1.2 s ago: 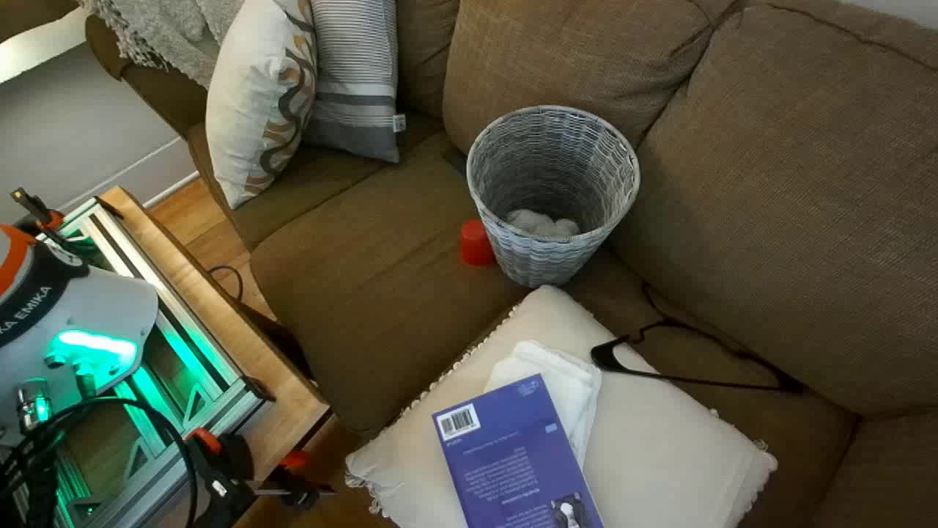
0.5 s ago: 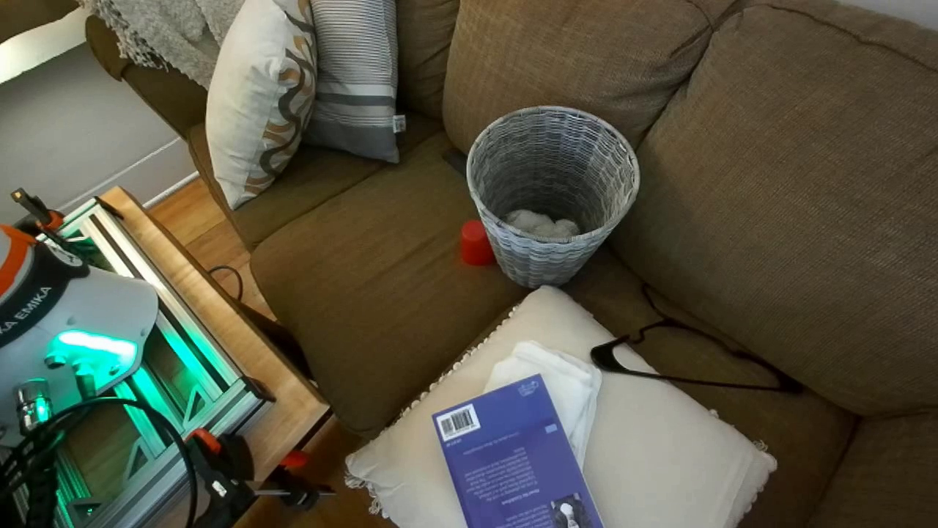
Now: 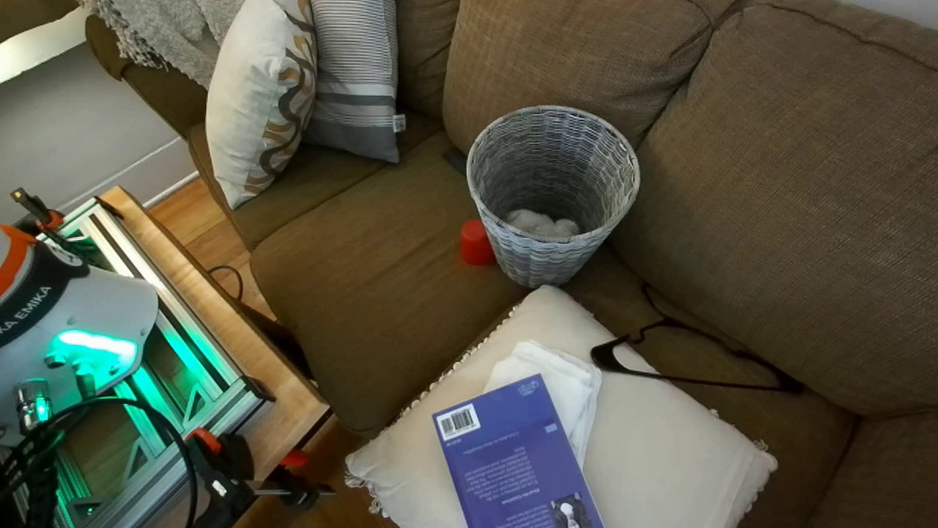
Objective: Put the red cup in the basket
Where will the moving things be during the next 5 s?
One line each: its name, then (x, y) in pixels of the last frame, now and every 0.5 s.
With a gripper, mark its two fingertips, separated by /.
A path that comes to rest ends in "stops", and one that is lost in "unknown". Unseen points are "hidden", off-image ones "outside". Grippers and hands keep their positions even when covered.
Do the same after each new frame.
gripper: outside (278, 103)/(282, 85) (320, 184)/(339, 168) (331, 181)/(347, 165) (352, 227)/(354, 197) (364, 259)/(370, 229) (422, 242)/(425, 211) (448, 236)/(454, 207) (457, 246)/(466, 216) (468, 254)/(479, 227) (469, 251)/(479, 229)

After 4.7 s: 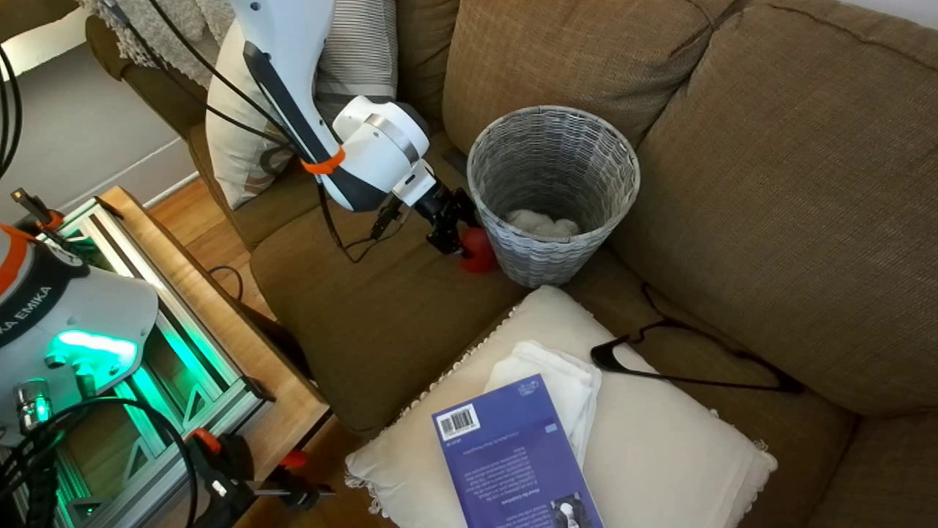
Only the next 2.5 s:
red cup: (478, 249) (462, 215) (448, 132) (547, 113) hidden hidden
gripper: (471, 254)/(480, 233) (461, 233)/(468, 210) (455, 134)/(451, 105) (542, 124)/(548, 77) (578, 160)/(589, 115) (541, 209)/(556, 161)

